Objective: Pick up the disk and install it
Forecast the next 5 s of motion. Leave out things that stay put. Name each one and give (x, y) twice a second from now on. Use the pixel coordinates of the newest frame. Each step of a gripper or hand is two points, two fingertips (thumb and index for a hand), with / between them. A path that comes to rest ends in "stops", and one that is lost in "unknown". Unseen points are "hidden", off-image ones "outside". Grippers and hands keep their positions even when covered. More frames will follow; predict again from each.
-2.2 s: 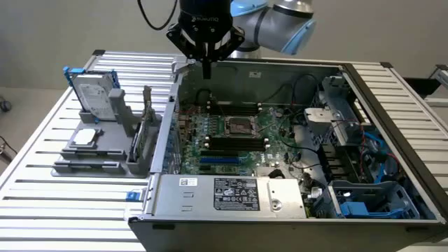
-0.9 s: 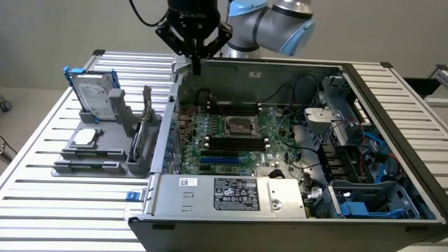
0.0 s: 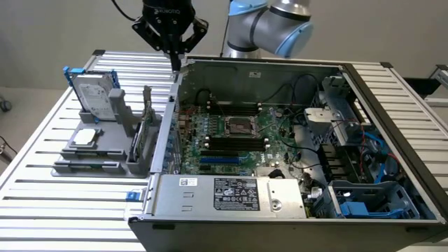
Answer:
gripper: (180, 73)/(180, 73) (169, 71)/(169, 71) (158, 69)/(158, 69) (148, 67)/(147, 67) (137, 64)/(137, 64) (127, 62)/(127, 62) (118, 59)/(117, 59) (108, 57)/(108, 57) (99, 55)/(99, 55) (90, 54)/(90, 54) (81, 54)/(80, 54)

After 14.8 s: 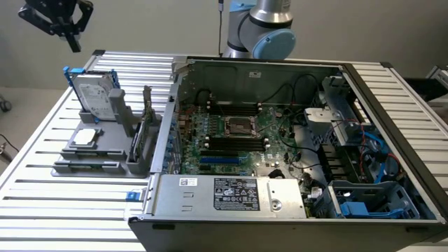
human hand: outside outside outside outside outside outside outside outside outside (342, 26)/(345, 29) (282, 28)/(281, 30)

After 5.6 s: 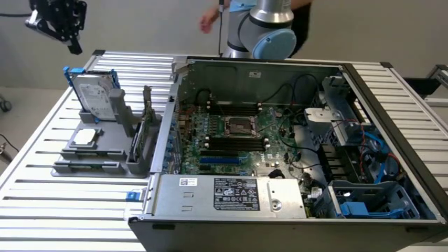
gripper: (79, 56)/(79, 56) (79, 57)/(79, 57) (79, 58)/(79, 58) (79, 59)/(79, 59) (78, 60)/(78, 60) (76, 60)/(76, 60) (75, 61)/(75, 61) (76, 60)/(73, 64) (78, 57)/(71, 66) (79, 57)/(70, 70) (81, 60)/(72, 73)

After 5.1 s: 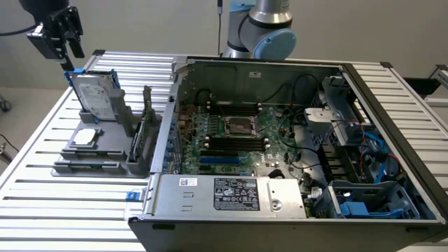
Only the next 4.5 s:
gripper: (81, 61)/(73, 74) (83, 64)/(74, 77) (84, 67)/(76, 80) (85, 70)/(77, 83) (86, 73)/(78, 86) (87, 76)/(79, 89) (88, 79)/(81, 92) stops

